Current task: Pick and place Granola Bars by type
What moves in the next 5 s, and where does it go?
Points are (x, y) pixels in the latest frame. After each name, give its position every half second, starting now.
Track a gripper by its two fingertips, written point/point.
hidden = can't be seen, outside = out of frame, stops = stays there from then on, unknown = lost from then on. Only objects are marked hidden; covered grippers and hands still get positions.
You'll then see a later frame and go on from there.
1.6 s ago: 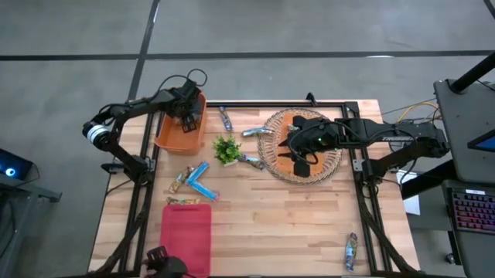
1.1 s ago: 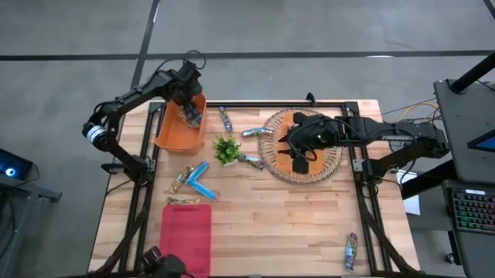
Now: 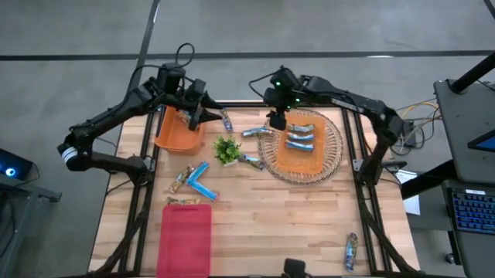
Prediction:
brown and blue granola bar: (251, 161) (251, 161) (251, 161) (251, 161) (251, 161) (251, 161) (251, 161) (251, 160) (253, 155) (253, 140) (252, 123)
robot's left gripper: (222, 108)/(222, 116) (219, 113)/(221, 121) (219, 115)/(221, 122) (219, 114)/(221, 121) (220, 115)/(221, 122) (220, 115)/(221, 122) (220, 116)/(222, 123) (221, 118)/(222, 125) (221, 118)/(223, 123) (226, 105)/(226, 113) (228, 99)/(227, 108)
robot's right gripper: (267, 116)/(268, 107) (264, 119)/(264, 111) (260, 124)/(262, 116) (255, 136)/(257, 127) (256, 151)/(258, 143) (255, 160)/(257, 153) (251, 165)/(253, 157) (252, 165)/(253, 161) (259, 159)/(259, 159) (259, 144)/(259, 143) (255, 130)/(255, 130)

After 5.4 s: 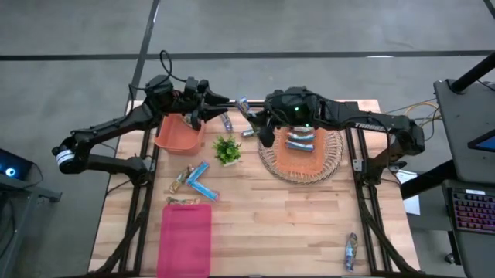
brown and blue granola bar: (247, 112) (244, 103) (244, 106) (244, 110) (241, 116) (207, 144) (192, 169) (188, 190) (183, 215) (186, 217) (186, 218)
robot's left gripper: (229, 99)/(227, 108) (235, 98)/(234, 106) (248, 103)/(246, 111) (247, 107)/(246, 108) (244, 112)/(244, 112) (217, 140)/(217, 140) (198, 170)/(198, 170) (190, 196)/(190, 196) (188, 215)/(188, 215) (192, 221)/(192, 221) (190, 219)/(189, 222)
robot's right gripper: (249, 118)/(249, 118) (245, 110)/(245, 110) (244, 114)/(244, 113) (244, 116)/(244, 115) (266, 129)/(267, 117) (292, 149)/(290, 135) (301, 154)/(299, 140) stops

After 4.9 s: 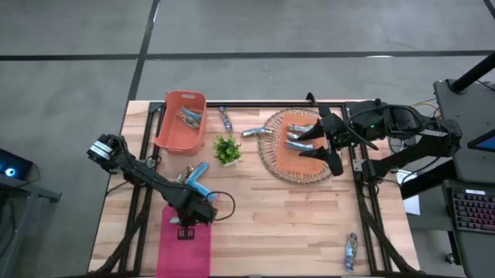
robot's left gripper: (189, 221)/(189, 223) (190, 217)/(190, 226) (201, 208)/(200, 218) (210, 183)/(210, 195) (211, 177)/(211, 189) (211, 177)/(211, 188) (211, 177)/(211, 188) (211, 177)/(211, 188) (211, 177)/(211, 188) (211, 172)/(212, 184) (210, 171)/(211, 182)
robot's right gripper: (299, 154)/(297, 141) (301, 154)/(300, 141) (303, 160)/(301, 147) (311, 186)/(304, 174) (334, 214)/(322, 203) (356, 227)/(342, 216) (358, 249)/(345, 238) (360, 251)/(349, 241) (353, 247)/(348, 242) (349, 249)/(349, 249) (323, 253)/(323, 253)

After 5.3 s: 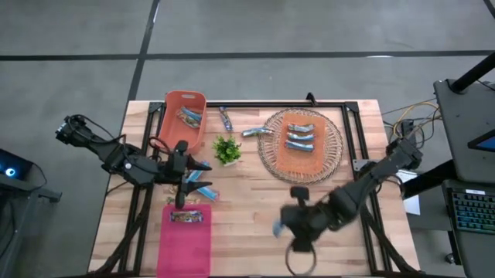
blue granola bar: (279, 226) (241, 188) (231, 158) (231, 156) (233, 157) (232, 157) (223, 156) (205, 160) (201, 180) (197, 200) (194, 213)
robot's left gripper: (212, 169)/(212, 181) (206, 157)/(206, 170) (213, 148)/(212, 161) (228, 146)/(227, 159) (233, 150)/(233, 161) (234, 155)/(234, 155) (223, 150)/(223, 150) (199, 157)/(199, 157) (188, 183)/(188, 183) (192, 201)/(192, 201) (193, 211)/(193, 211)
robot's right gripper: (285, 224)/(285, 223) (241, 184)/(241, 184) (232, 156)/(232, 155) (230, 153)/(230, 152) (230, 154)/(230, 154) (230, 155)/(230, 154) (237, 162)/(238, 150) (255, 167)/(258, 154) stops

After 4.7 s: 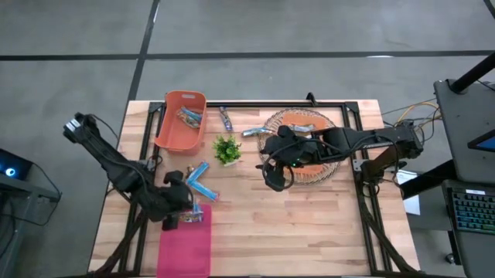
blue granola bar: (196, 208) (193, 217) (190, 229) stops
robot's left gripper: (193, 206)/(193, 206) (193, 215)/(193, 215) (192, 228)/(192, 228) (189, 227)/(190, 229) (196, 217)/(199, 225) (196, 159)/(202, 165) (202, 125)/(208, 131) (209, 120)/(216, 125) (225, 104)/(233, 108) (233, 91)/(241, 91) (225, 103)/(233, 104)
robot's right gripper: (257, 166)/(260, 154) (257, 166)/(261, 154) (262, 167)/(265, 155) (265, 170)/(267, 158) (266, 175)/(267, 162) (267, 176)/(267, 163) (261, 165)/(264, 152) (267, 159)/(270, 144) (283, 147)/(289, 134) (283, 153)/(287, 140) (277, 152)/(281, 138)

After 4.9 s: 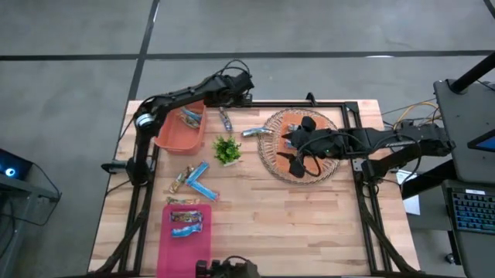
silver and blue granola bar: (226, 119) (226, 119) (226, 119) (226, 119) (226, 119) (226, 119) (227, 120) hidden hidden (243, 112) (229, 133)
robot's left gripper: (226, 101)/(235, 101) (226, 109)/(234, 108) (225, 112)/(233, 112) (226, 121)/(233, 121) (222, 122)/(230, 122) (227, 127)/(234, 127) (230, 128)/(231, 128) (236, 124)/(236, 124) (236, 116)/(236, 116) (236, 117)/(237, 117) (220, 140)/(221, 140)
robot's right gripper: (277, 152)/(281, 138) (275, 151)/(280, 137) (275, 151)/(279, 137) (275, 152)/(279, 137) (275, 156)/(278, 142) (275, 155)/(278, 142) (275, 155)/(277, 142) (275, 154)/(277, 141) (272, 145)/(275, 131) (268, 135)/(272, 123) (268, 132)/(272, 121)

